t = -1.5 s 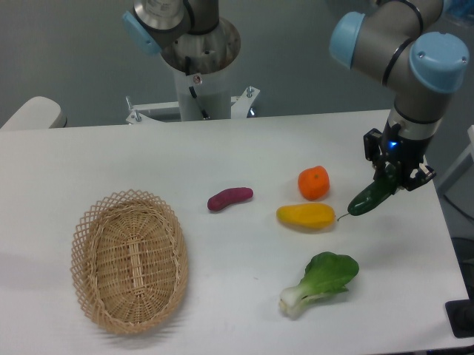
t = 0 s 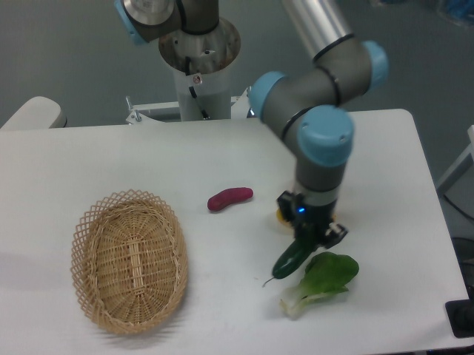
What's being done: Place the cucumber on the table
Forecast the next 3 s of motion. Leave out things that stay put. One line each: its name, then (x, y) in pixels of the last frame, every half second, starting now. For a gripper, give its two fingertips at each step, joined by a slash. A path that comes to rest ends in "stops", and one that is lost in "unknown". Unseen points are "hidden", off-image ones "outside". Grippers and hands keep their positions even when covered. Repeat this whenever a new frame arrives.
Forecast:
green cucumber: (295, 254) (274, 260) (253, 266) (258, 265) (260, 261) stops
gripper: (313, 246)/(303, 239) (279, 259)/(271, 251) (269, 261)/(261, 253) (286, 269)/(257, 242) (318, 252)/(280, 229) (375, 221)/(336, 197) (417, 192)/(383, 164)

